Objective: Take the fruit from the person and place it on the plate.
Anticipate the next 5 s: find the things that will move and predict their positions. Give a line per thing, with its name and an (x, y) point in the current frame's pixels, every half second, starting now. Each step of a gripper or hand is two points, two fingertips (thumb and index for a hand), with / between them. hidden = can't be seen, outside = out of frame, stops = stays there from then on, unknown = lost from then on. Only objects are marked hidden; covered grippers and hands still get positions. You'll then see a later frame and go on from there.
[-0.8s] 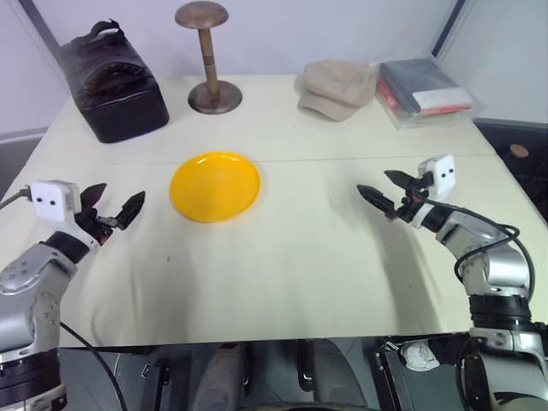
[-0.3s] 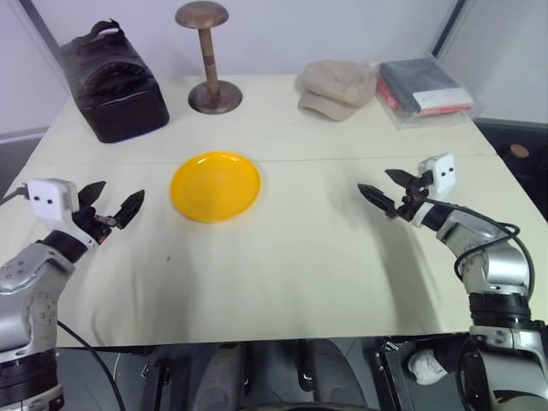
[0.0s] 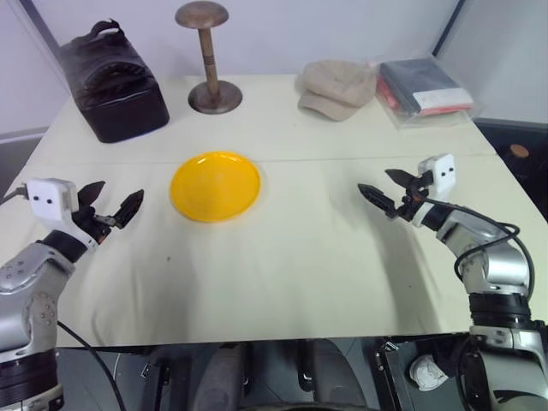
yellow toy starfruit: hidden hidden (546, 127) (410, 136) (352, 138) (353, 136) (355, 131) (354, 126) (351, 119) (345, 116) (304, 129)
left gripper: (105, 181)/(143, 189) (106, 180)/(144, 188) (107, 178)/(145, 187) (119, 168)/(155, 180) (165, 159)/(193, 179) (176, 155)/(201, 176) (174, 154)/(200, 174) (173, 155)/(199, 175) (172, 156)/(199, 176) (172, 157)/(200, 176) (154, 171)/(184, 189)
right gripper: (358, 184)/(384, 170) (358, 184)/(384, 170) (358, 183)/(385, 170) (359, 184)/(386, 170) (356, 175)/(385, 162) (350, 154)/(379, 141) (345, 148)/(371, 135) (350, 145)/(364, 136) (351, 140)/(358, 132) (346, 135)/(352, 129) (308, 146)/(314, 141)
person's hand: outside outside (545, 125)/(533, 131) (423, 126)/(402, 128) (372, 123)/(348, 125) (372, 117)/(350, 123) (374, 110)/(352, 118) (374, 106)/(352, 110) (373, 100)/(350, 102) (387, 88)/(365, 85) (407, 77)/(387, 69)

